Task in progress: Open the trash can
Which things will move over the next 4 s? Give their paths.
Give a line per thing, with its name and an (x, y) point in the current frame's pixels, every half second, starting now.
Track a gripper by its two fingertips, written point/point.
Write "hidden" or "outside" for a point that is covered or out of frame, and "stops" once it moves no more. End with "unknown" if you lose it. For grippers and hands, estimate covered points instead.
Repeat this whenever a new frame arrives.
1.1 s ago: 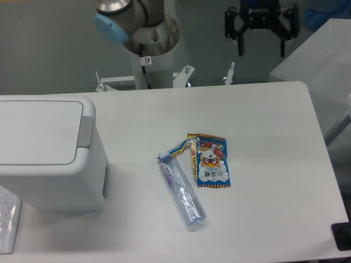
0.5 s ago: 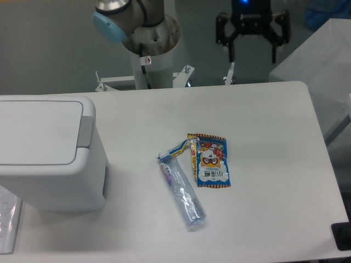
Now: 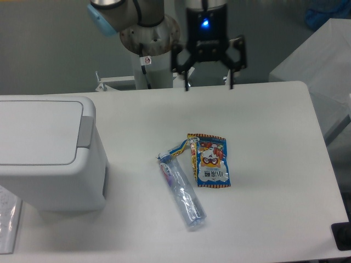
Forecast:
white trash can lid: (38, 133) (38, 133) (38, 133) (38, 133) (38, 133) (38, 133) (39, 133) (33, 128) (25, 121)
gripper: (232, 86)/(191, 88) (175, 115)/(133, 119) (139, 128)/(96, 130) (128, 136)/(86, 137) (128, 136)/(86, 137) (125, 136)/(83, 136) (125, 137)/(84, 137) (126, 136)/(85, 137) (129, 135)/(88, 136)

